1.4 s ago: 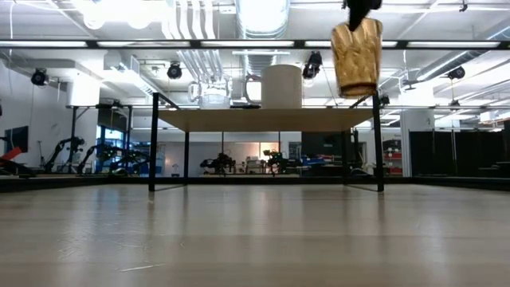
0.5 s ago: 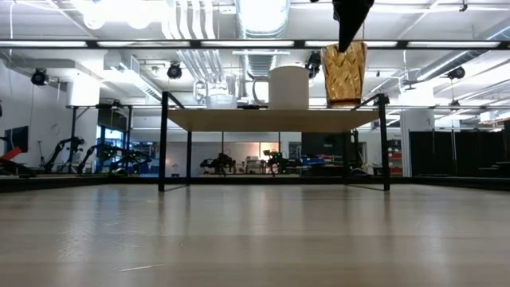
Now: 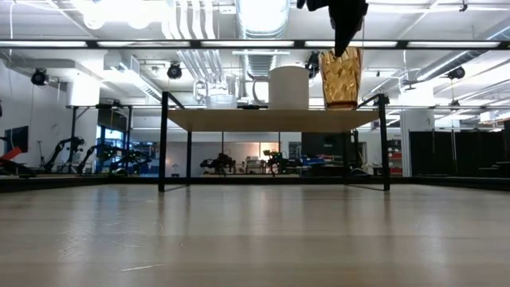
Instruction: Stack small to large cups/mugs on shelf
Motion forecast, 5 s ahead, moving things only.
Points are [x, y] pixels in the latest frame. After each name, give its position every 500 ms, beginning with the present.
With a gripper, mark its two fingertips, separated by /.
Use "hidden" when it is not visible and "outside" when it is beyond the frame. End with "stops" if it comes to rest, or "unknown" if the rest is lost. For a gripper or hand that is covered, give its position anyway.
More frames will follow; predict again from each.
robot's left gripper: outside outside outside outside outside outside outside outside outside [119, 0]/outside [127, 25]/[124, 16]
robot's right gripper: [338, 55]/[338, 55] [334, 65]/[334, 65] [333, 67]/[333, 67] [332, 62]/[333, 64] outside outside outside outside/[397, 4] [421, 13]/[417, 21] [424, 29]/[420, 36] [401, 40]/[397, 46]

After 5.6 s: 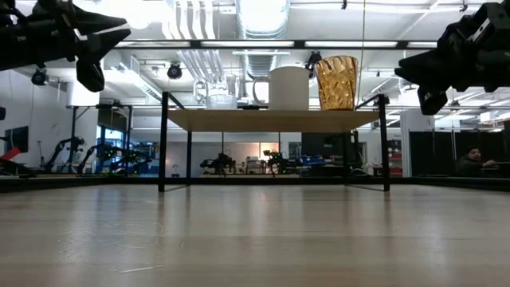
robot's left gripper: [131, 33]/[129, 25] [140, 50]/[137, 42] [140, 52]/[138, 45] [143, 60]/[141, 53] stops

